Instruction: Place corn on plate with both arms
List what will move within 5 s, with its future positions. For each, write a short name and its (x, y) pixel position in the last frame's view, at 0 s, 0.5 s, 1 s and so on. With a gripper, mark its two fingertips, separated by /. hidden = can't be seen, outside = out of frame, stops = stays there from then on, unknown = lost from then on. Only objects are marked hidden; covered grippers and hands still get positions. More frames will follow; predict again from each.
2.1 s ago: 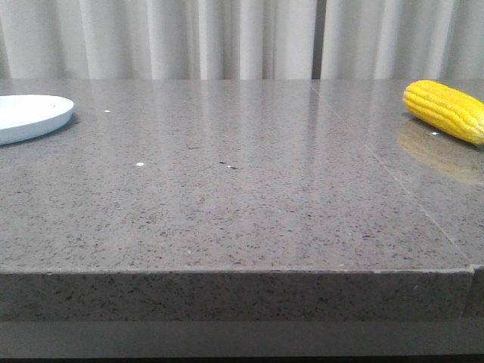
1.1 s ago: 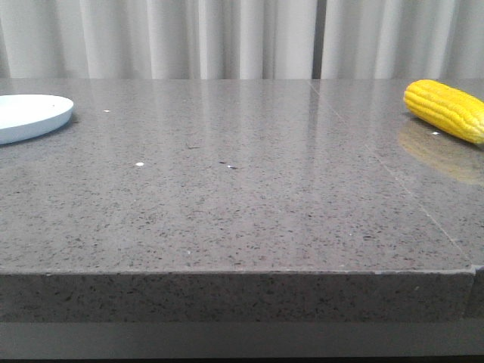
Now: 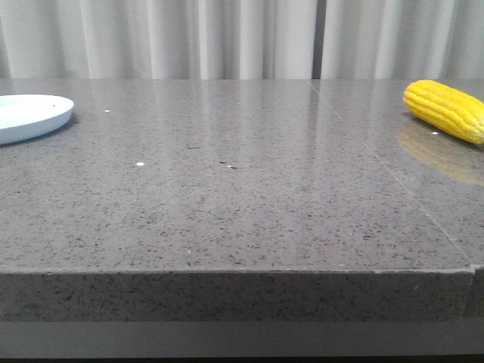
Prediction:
light blue plate: (30, 118) (30, 118) (30, 118) (30, 118) (30, 118) (30, 118) (31, 118) (50, 119) (123, 122) (196, 124) (217, 147)
robot's left gripper: outside outside outside outside outside outside outside outside (1, 3)/(2, 2) (136, 52)/(137, 52) (156, 102)/(165, 100)

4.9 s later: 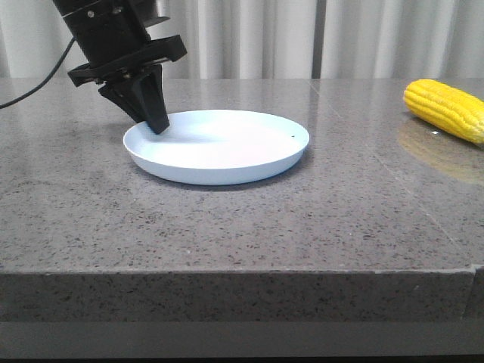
yellow corn cob: (448, 111) (448, 111) (448, 111) (448, 111) (448, 111) (448, 111) (448, 111) (448, 112) (437, 73) (423, 23) (279, 27)
robot's left gripper: (160, 101)/(162, 101) (117, 67)/(149, 65) outside outside outside outside stops
robot's right gripper: outside outside outside outside outside outside outside (444, 70)/outside (437, 117)/(470, 116) (400, 32)/(433, 33) (240, 26)/(277, 33)

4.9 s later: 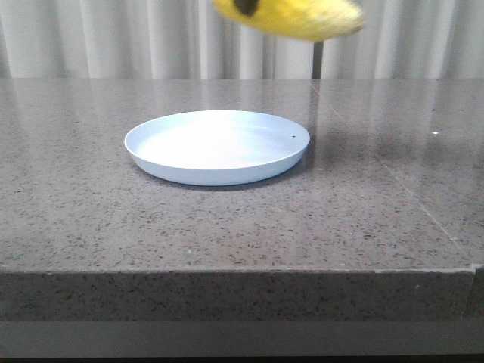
yellow corn cob: (287, 14) (228, 113) (212, 119) stops
robot's right gripper: (257, 12)/(294, 19) (207, 113)/(242, 117) (219, 27)/(272, 33) outside outside outside outside stops

